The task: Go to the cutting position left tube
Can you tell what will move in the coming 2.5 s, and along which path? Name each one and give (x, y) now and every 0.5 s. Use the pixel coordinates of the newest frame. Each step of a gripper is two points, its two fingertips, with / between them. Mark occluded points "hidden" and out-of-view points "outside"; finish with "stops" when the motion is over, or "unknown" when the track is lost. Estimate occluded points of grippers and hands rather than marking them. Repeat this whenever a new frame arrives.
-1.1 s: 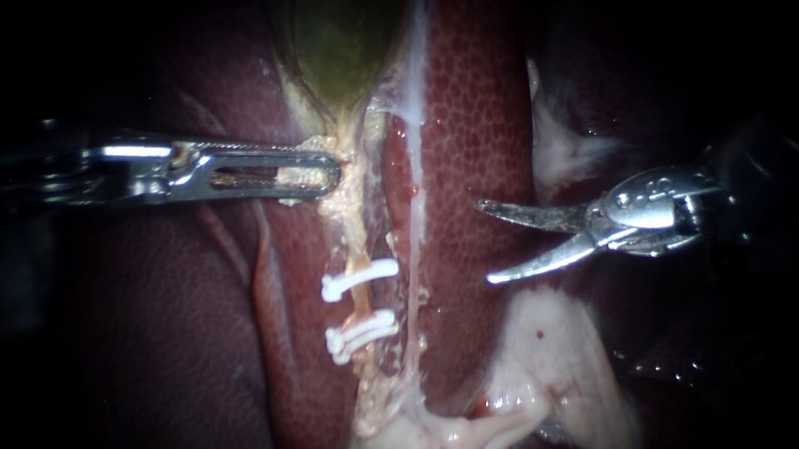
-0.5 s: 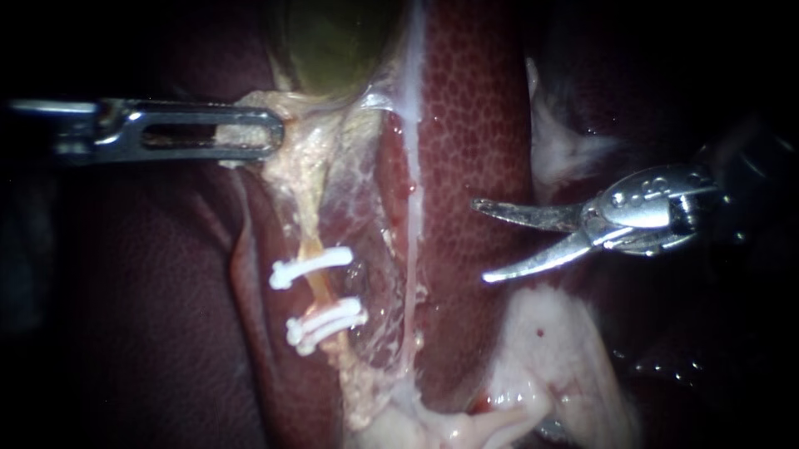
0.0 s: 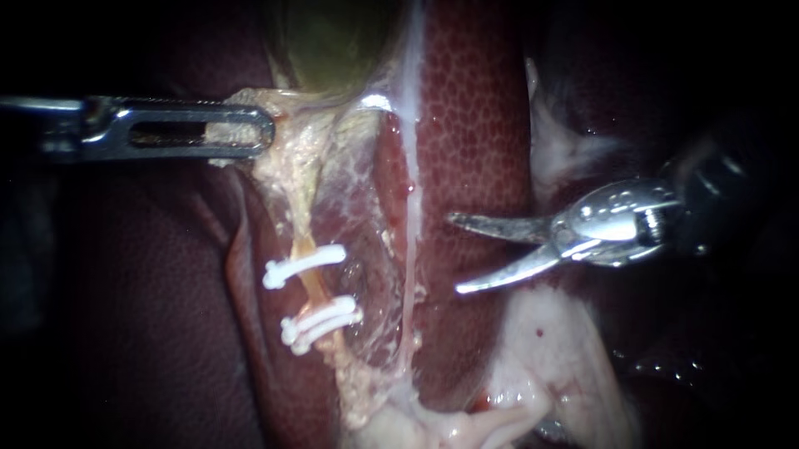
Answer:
white surgical clip: (303, 264) (304, 265) (305, 266) (301, 270) (292, 276) (287, 277)
white surgical clip: (317, 317) (317, 318) (318, 318) (316, 320) (308, 325) (304, 328)
white surgical clip: (325, 329) (325, 330) (325, 331) (323, 332) (316, 337) (312, 340)
right gripper: (448, 217)/(457, 289) (384, 244)/(388, 310) (334, 264)/(332, 324) (319, 275)/(309, 330) (312, 290)/(291, 342) (302, 296)/(268, 344)

